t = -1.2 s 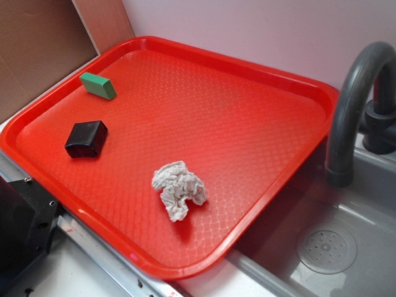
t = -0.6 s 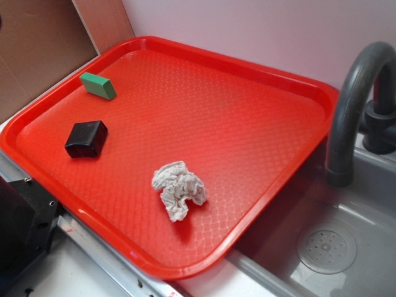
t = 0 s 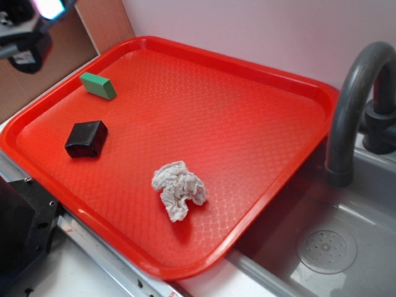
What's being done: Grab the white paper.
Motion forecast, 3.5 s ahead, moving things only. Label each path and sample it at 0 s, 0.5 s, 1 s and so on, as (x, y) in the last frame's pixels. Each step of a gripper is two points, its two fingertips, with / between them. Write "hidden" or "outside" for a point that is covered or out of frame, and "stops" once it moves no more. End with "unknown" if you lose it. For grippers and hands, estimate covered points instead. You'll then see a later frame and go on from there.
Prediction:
crumpled white paper: (179, 189) (179, 189) (179, 189) (179, 189) (185, 191) (200, 196) (176, 144) (148, 90)
robot's right gripper: (68, 25)/(51, 62) (137, 50)/(89, 85) (182, 116)/(121, 138) (200, 162)/(143, 183) (216, 193)/(166, 215) (216, 208)/(186, 222) (191, 182)/(176, 192) (146, 64)/(139, 75)

